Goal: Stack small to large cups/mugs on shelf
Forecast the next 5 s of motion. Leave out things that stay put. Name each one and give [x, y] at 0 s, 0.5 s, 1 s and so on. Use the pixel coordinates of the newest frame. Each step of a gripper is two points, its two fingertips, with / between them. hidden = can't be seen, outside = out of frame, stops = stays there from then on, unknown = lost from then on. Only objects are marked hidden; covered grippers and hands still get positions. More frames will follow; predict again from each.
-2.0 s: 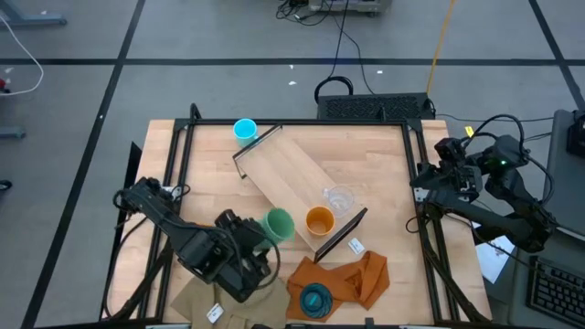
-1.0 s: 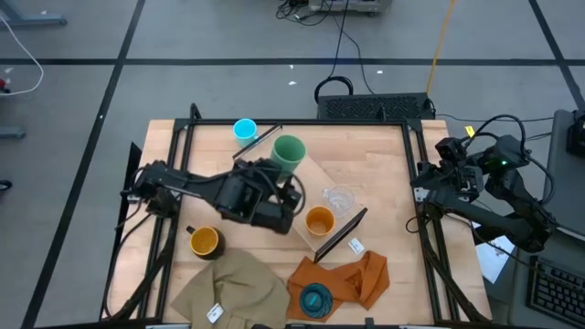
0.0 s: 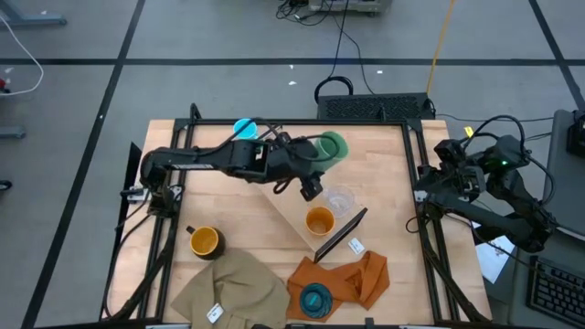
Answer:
green plastic cup: [328, 152] [297, 131] [267, 111] [242, 98] [249, 117] [269, 142] [283, 158] [288, 165] [296, 171] [300, 168] [302, 166]
robot's left gripper: [310, 153]/[322, 172] [325, 139]/[337, 159] [301, 112]/[311, 138] [260, 98]/[265, 129] [264, 123]/[271, 142] [278, 147]/[284, 161] [291, 167]/[296, 184] [296, 171]/[299, 188] [299, 172]/[302, 189] [301, 171]/[303, 189] [305, 170]/[308, 187]
robot's right gripper: [424, 189]/[412, 188] [423, 186]/[411, 186] [421, 182]/[410, 182] [420, 174]/[409, 174] [420, 172]/[409, 173] [420, 172]/[409, 173] [433, 156]/[419, 155] [434, 142]/[420, 142] [422, 138]/[410, 138] [416, 132]/[403, 132] [416, 132]/[403, 132]

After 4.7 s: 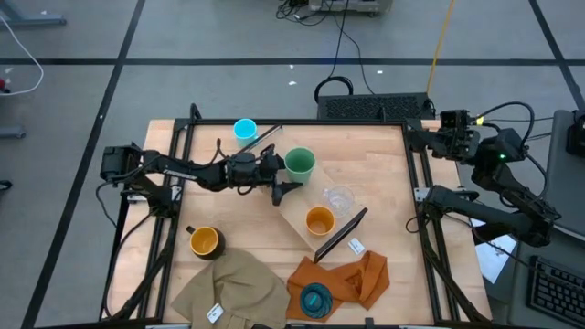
green plastic cup: [300, 165] [303, 167] [306, 169] [308, 171] stops
robot's left gripper: [299, 165]/[303, 183] [308, 170]/[311, 187] [307, 170]/[311, 189] [307, 171]/[310, 189] [307, 176]/[310, 197] [306, 173]/[309, 195] [302, 171]/[305, 194] [281, 170]/[283, 194] [239, 148]/[243, 167] [209, 133]/[207, 143] [193, 123]/[192, 128]
robot's right gripper: [416, 132]/[403, 132] [416, 132]/[403, 132] [416, 132]/[404, 132] [416, 132]/[403, 132] [416, 132]/[403, 132] [414, 132]/[401, 133] [414, 135]/[402, 135] [421, 135]/[407, 134] [412, 137]/[400, 134] [389, 147]/[379, 143] [379, 148]/[368, 142]

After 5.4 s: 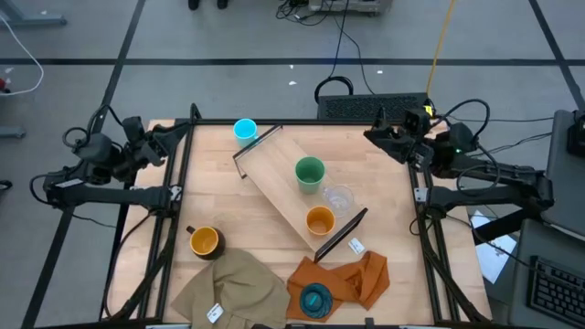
robot's left gripper: [192, 123]/[192, 127] [190, 117]/[192, 121] [179, 102]/[181, 107] [196, 101]/[206, 111] [198, 87]/[215, 96] [204, 101]/[220, 99] [219, 115]/[236, 114] [223, 121]/[239, 121] [226, 125]/[240, 126] [228, 127]/[241, 128] [237, 129]/[241, 130]
robot's right gripper: [376, 140]/[365, 133] [366, 136]/[355, 127] [363, 145]/[352, 137] [363, 150]/[351, 143] [366, 163]/[353, 155] [394, 177]/[377, 168] [402, 177]/[385, 169] stops

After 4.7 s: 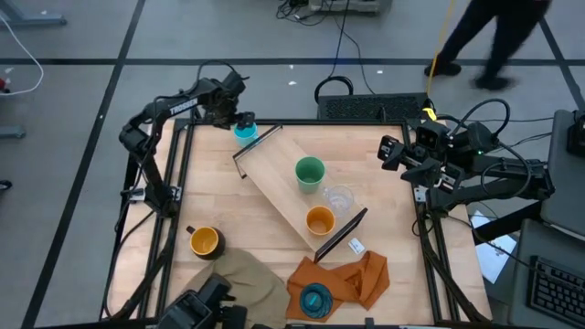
light blue mug: [246, 133] [250, 133] [248, 132] [230, 124] [221, 112] [222, 114] [231, 145] [249, 178] [260, 190] [270, 202] [278, 204]
robot's left gripper: [230, 129]/[242, 130] [242, 131]/[242, 131] [238, 127]/[239, 127] [220, 118]/[220, 118] [206, 104]/[206, 104] [203, 105]/[203, 105] [214, 138]/[214, 138] [233, 166]/[233, 166] [245, 181]/[245, 181] [256, 198]/[256, 198] [263, 197]/[263, 197]
robot's right gripper: [401, 175]/[384, 166] [401, 175]/[384, 166] [401, 174]/[384, 166] [400, 175]/[382, 166] [394, 177]/[378, 167] [394, 178]/[378, 168] [392, 179]/[377, 168] [389, 180]/[374, 169] [382, 189]/[368, 179] [392, 196]/[376, 188] [398, 203]/[382, 195]

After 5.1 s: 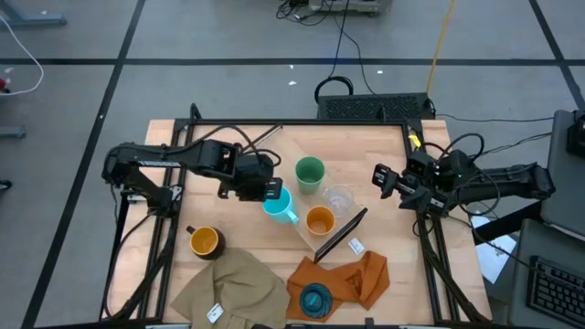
light blue mug: [280, 205] [283, 200] [288, 198] [292, 200] [293, 204] [287, 203] [287, 200] [286, 198] stops
orange plastic cup: [320, 221] [320, 221] [320, 221] [319, 226] [303, 245] [264, 266] hidden hidden hidden hidden hidden
robot's left gripper: [264, 199]/[264, 199] [267, 196]/[267, 196] [270, 193]/[270, 193] [279, 201]/[280, 201] [276, 201]/[276, 201] [268, 198]/[268, 198] [267, 195]/[267, 195] [267, 195]/[268, 195] [269, 193]/[271, 192] [269, 191]/[273, 190] [271, 191]/[281, 189]
robot's right gripper: [399, 205]/[383, 197] [400, 210]/[384, 202] [401, 212]/[384, 204] stops

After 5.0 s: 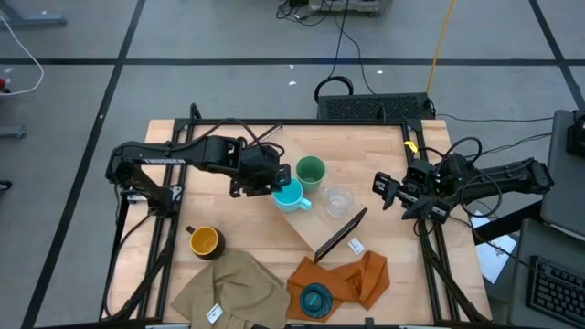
robot's left gripper: [271, 191]/[281, 189] [265, 193]/[277, 192] [273, 158]/[280, 157] [277, 125]/[276, 126] [268, 115]/[264, 119] [268, 113]/[264, 115] [264, 104]/[263, 105] [262, 99]/[261, 99] [260, 93]/[260, 92] [259, 91]/[259, 90] [257, 89]/[258, 87]
robot's right gripper: [402, 216]/[385, 208] [402, 218]/[385, 210] [371, 203]/[360, 194] [359, 147]/[355, 141] [354, 134]/[354, 134] [343, 143]/[344, 144] [337, 158]/[338, 159] [336, 156]/[337, 157] [336, 157]/[338, 158] [334, 164]/[335, 165] [334, 165]/[335, 166]

